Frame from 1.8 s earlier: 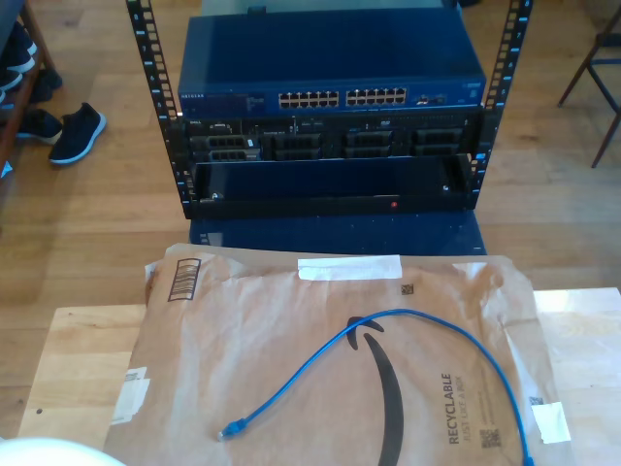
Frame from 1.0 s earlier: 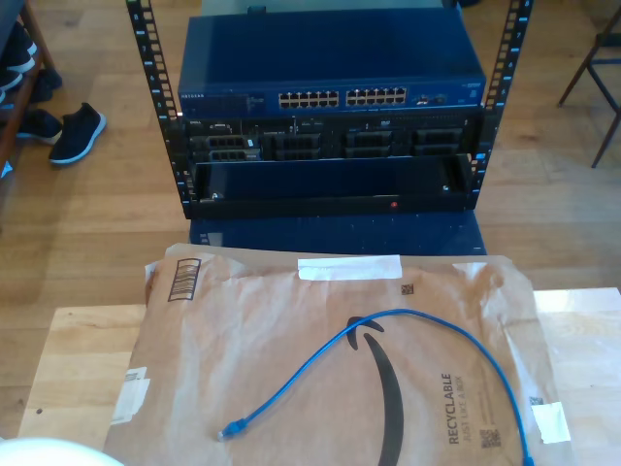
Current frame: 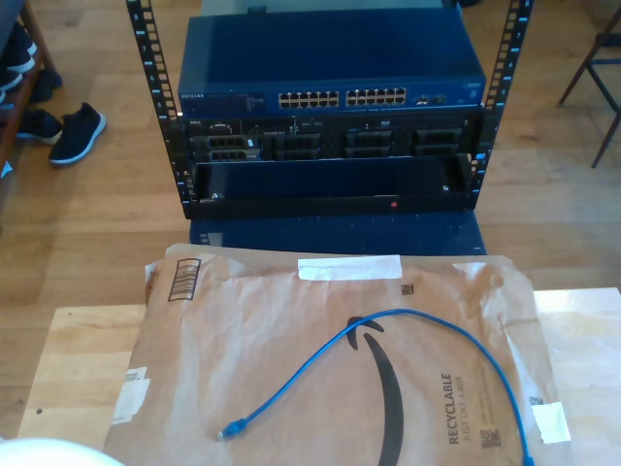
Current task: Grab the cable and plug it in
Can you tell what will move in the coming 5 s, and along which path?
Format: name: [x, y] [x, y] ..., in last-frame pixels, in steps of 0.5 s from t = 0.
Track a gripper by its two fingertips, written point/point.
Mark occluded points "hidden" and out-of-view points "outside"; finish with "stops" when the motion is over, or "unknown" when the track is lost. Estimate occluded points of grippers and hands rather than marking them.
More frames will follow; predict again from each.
blue ethernet cable: [396, 363] [396, 363] [396, 363] [396, 363] [396, 363] [396, 363] [396, 363] [396, 363] [396, 363] [437, 364] [449, 368]
robot's left gripper: outside outside outside outside/[27, 417] outside/[112, 409] outside/[169, 411] outside/[166, 410] outside/[166, 410] outside/[166, 411] [163, 453]/[166, 394] [257, 345]/[264, 285]
robot's right gripper: outside outside outside outside [393, 318]/[421, 375] [272, 342]/[303, 396] [262, 376]/[301, 422] [261, 386]/[297, 430] [273, 386]/[293, 414] [277, 390]/[279, 394] [365, 329]/[365, 335]

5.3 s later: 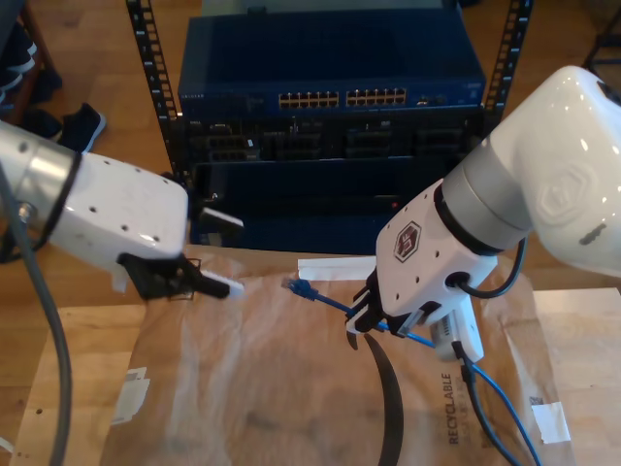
blue ethernet cable: [444, 371] [413, 353] [403, 348] [402, 350] [402, 351] [401, 353] [400, 357] [375, 348] [367, 336] [368, 325] [378, 321]
robot's left gripper: [235, 283]/[235, 229] [239, 264]/[244, 209] [251, 269]/[264, 218] [258, 260]/[266, 229] [260, 255]/[265, 234] [263, 252]/[266, 238] [264, 252]/[265, 246] [255, 255]/[256, 251] [230, 227]/[234, 226] [226, 192]/[230, 191] [239, 204]/[245, 203]
robot's right gripper: [358, 317]/[358, 323] [331, 290]/[332, 296] [329, 283]/[330, 289] [328, 286]/[329, 292] [328, 287]/[329, 293] [327, 288]/[328, 294] [327, 292]/[328, 297] [358, 183]/[360, 253] [361, 130]/[358, 222] [292, 159]/[297, 252] [266, 163]/[272, 253]

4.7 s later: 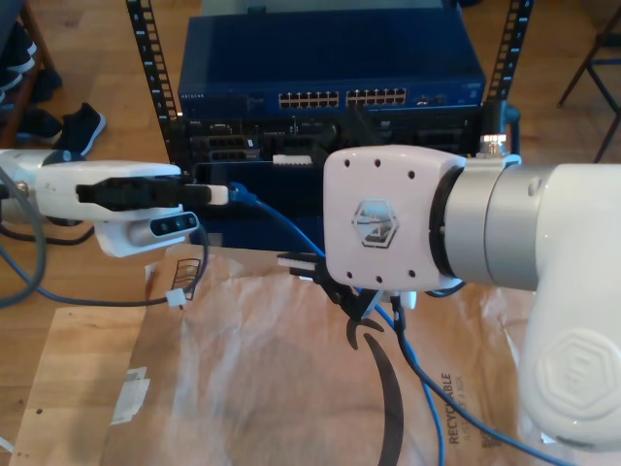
blue ethernet cable: [371, 318] [382, 322] [382, 324] [381, 321] [383, 317] [388, 311] [386, 312] [384, 313] [397, 309] [410, 305] [444, 309]
robot's left gripper: [226, 197]/[232, 197] [238, 205]/[244, 204] [230, 208]/[237, 208] [226, 202]/[233, 202] [231, 204]/[238, 204] [231, 202]/[238, 202] [231, 197]/[238, 197] [232, 199]/[239, 199] [233, 201]/[241, 201] [222, 200]/[245, 200] [155, 212]/[186, 209]
robot's right gripper: [286, 162]/[291, 253] [265, 167]/[270, 252] [257, 170]/[262, 247] [250, 171]/[255, 250] [250, 177]/[254, 236] [257, 170]/[258, 215] [256, 175]/[257, 215] [257, 181]/[258, 221] [256, 186]/[257, 221] [258, 188]/[258, 200] [286, 154]/[285, 165]

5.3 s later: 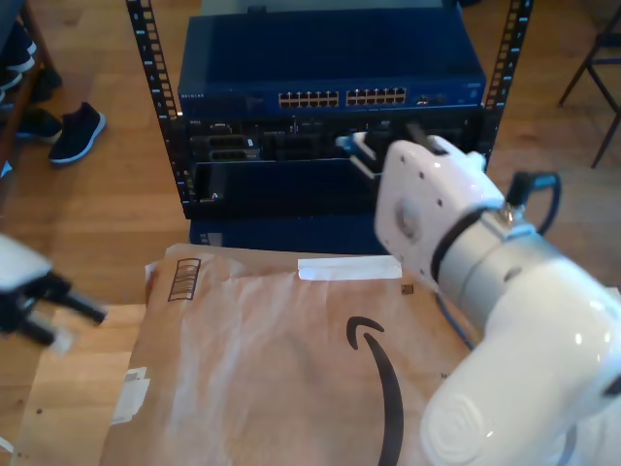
blue ethernet cable: [477, 317] [507, 319] [536, 321] [545, 322] [541, 323] [527, 322] [517, 325] [514, 332] [495, 335] [485, 329] [474, 323]
robot's left gripper: [68, 336]/[98, 316] outside outside outside outside outside stops
robot's right gripper: [367, 143]/[365, 153] [476, 159]/[476, 166] [471, 167]/[471, 174] [466, 179]/[467, 185] [465, 181]/[466, 188] [452, 182]/[453, 188] [452, 187]/[452, 193] [448, 189]/[448, 196] [426, 201]/[427, 208] [419, 190]/[420, 197] [409, 170]/[410, 177]

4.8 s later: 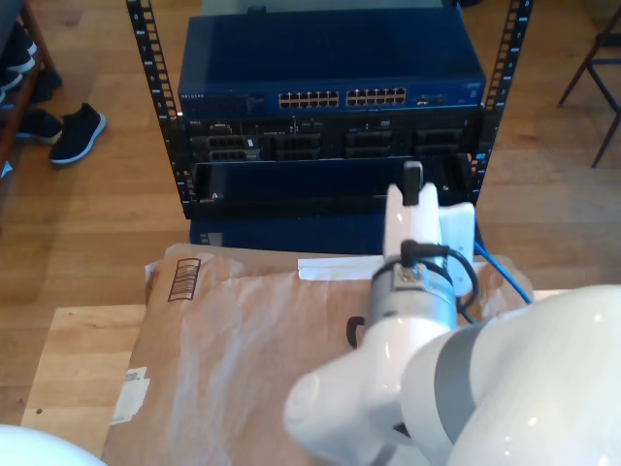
blue ethernet cable: [481, 324] [462, 322] [452, 303] [452, 295] [446, 284] [442, 278] [448, 272] stops
robot's right gripper: [413, 172]/[413, 179] [428, 147]/[428, 154] [426, 120]/[425, 127] [426, 124]/[425, 130] [416, 118]/[415, 124] [407, 113]/[406, 118] [412, 105]/[411, 110] [409, 104]/[408, 109] [413, 104]/[412, 109] [408, 103]/[407, 108] [406, 104]/[406, 109]

